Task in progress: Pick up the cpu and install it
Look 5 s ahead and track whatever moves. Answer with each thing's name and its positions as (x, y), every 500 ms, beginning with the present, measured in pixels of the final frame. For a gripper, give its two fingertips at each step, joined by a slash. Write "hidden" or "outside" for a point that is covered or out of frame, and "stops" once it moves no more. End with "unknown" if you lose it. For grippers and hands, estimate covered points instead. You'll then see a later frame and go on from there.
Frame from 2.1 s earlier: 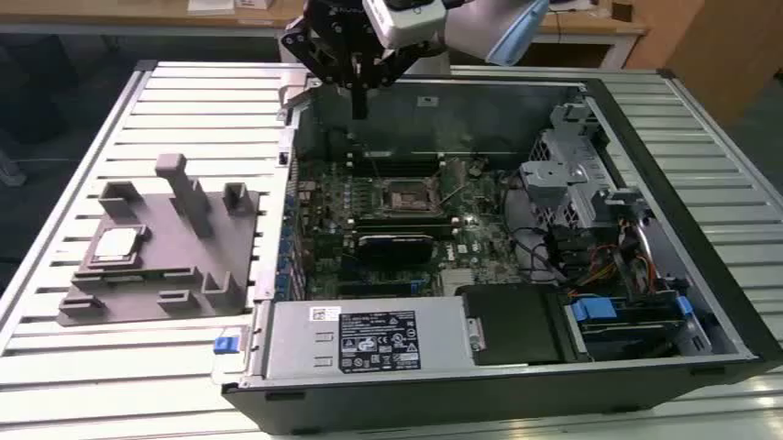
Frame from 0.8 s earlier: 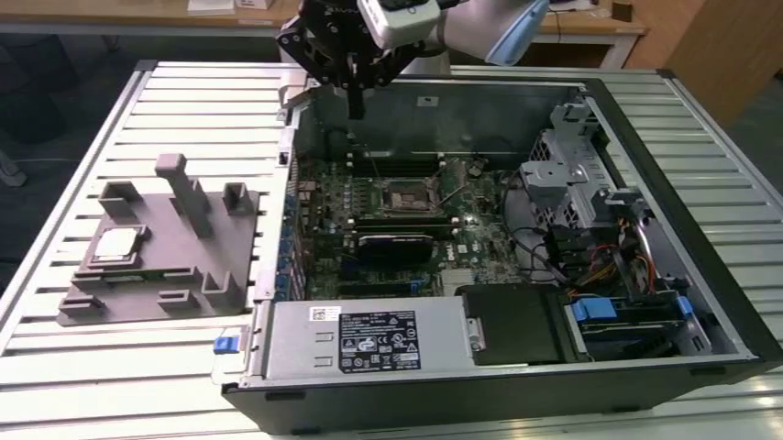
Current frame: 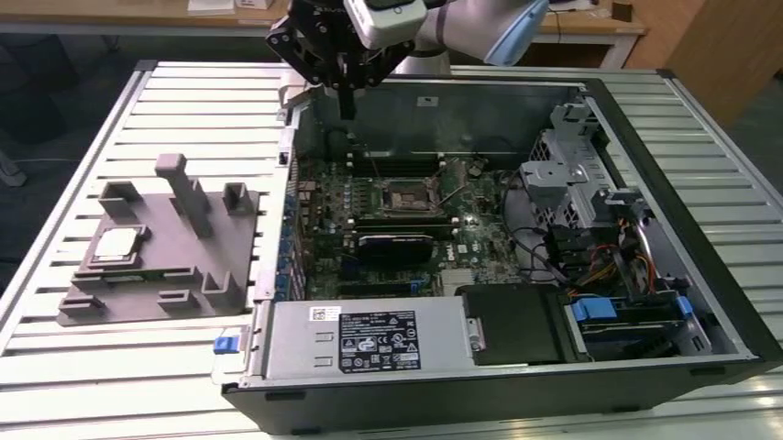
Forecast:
gripper: (348, 138)/(348, 138) (342, 139)/(341, 139) (335, 139)/(334, 139) (328, 140)/(327, 140) (322, 140)/(321, 140) (315, 140)/(315, 140) (309, 141)/(309, 141) (303, 141)/(302, 141) (296, 141)/(296, 141) (290, 142)/(289, 142) (283, 142)/(282, 142)

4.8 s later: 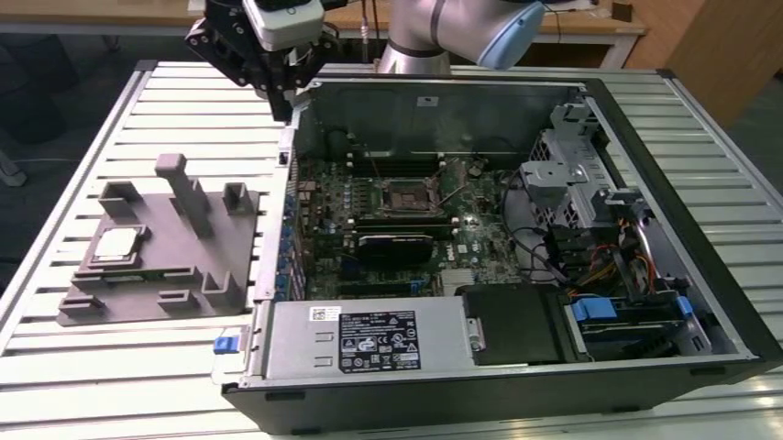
gripper: (285, 142)/(285, 142) (279, 142)/(278, 142) (272, 143)/(271, 143) (265, 143)/(264, 143) (258, 144)/(257, 144) (251, 144)/(250, 144) (242, 144)/(242, 144) (235, 145)/(235, 145) (228, 145)/(227, 145) (221, 146)/(220, 146) (214, 146)/(214, 146)

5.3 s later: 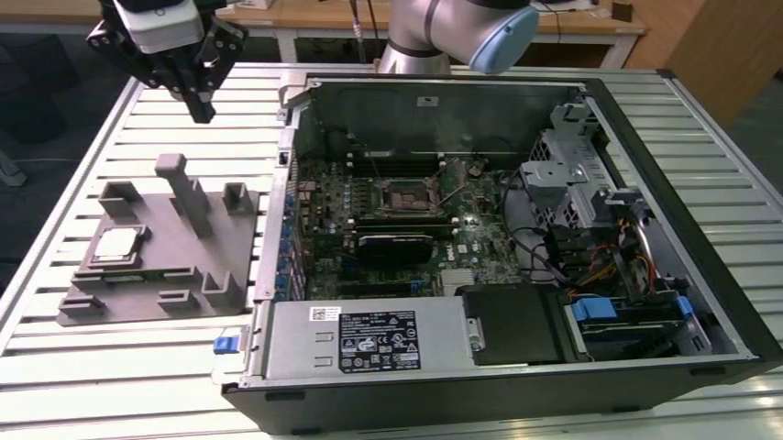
gripper: (211, 146)/(211, 146) (207, 147)/(206, 147) (202, 147)/(201, 147) (196, 148)/(196, 148) (191, 148)/(191, 148) (186, 149)/(186, 149) (182, 149)/(181, 149) (177, 149)/(176, 149) (172, 150)/(171, 150) (167, 150)/(167, 150) (162, 150)/(162, 150)

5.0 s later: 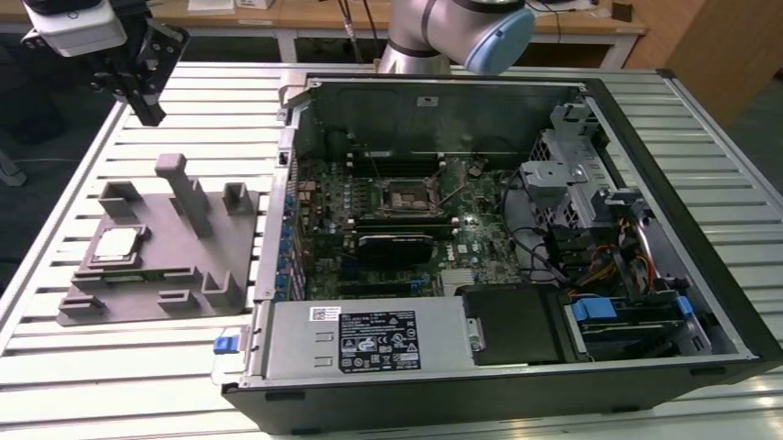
gripper: (162, 150)/(162, 150) (157, 151)/(157, 151) (152, 151)/(152, 151) (147, 152)/(147, 152) (142, 152)/(142, 152) (137, 152)/(136, 152) (132, 153)/(132, 153) (127, 153)/(127, 153) (121, 153)/(121, 153) (112, 154)/(112, 154) (103, 156)/(102, 156)

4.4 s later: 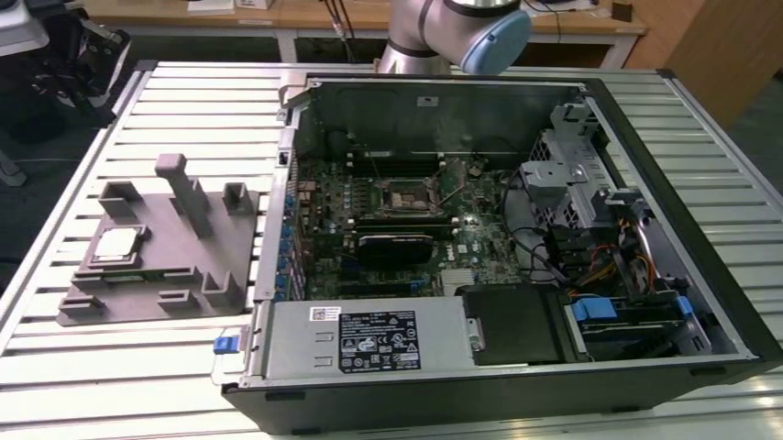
gripper: (114, 154)/(114, 154) (105, 155)/(104, 155) (94, 158)/(93, 158) (80, 159)/(79, 159) (66, 160)/(65, 160) (58, 161)/(57, 161) (55, 163)/(55, 163) (55, 164)/(54, 164) (57, 166)/(57, 166) stops

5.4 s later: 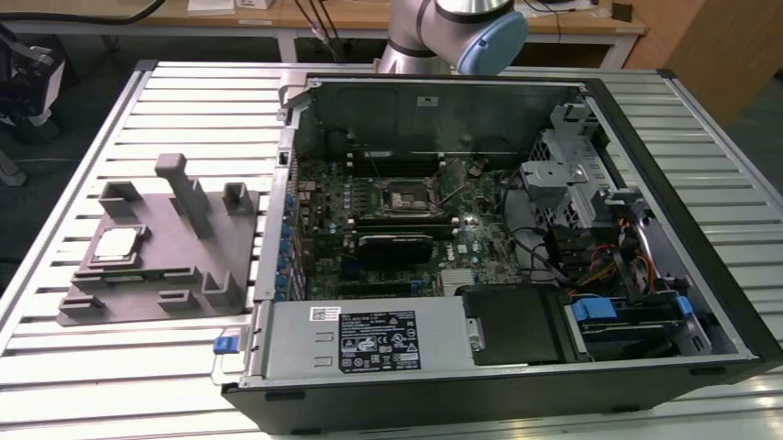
gripper: (62, 172)/(62, 172) (64, 174)/(63, 174) (75, 177)/(55, 177) (86, 181)/(49, 181) (96, 185)/(45, 185) (99, 190)/(50, 190) (103, 196)/(54, 196) (105, 202)/(56, 202) (107, 206)/(58, 207) (109, 209)/(60, 210) (110, 211)/(62, 212)

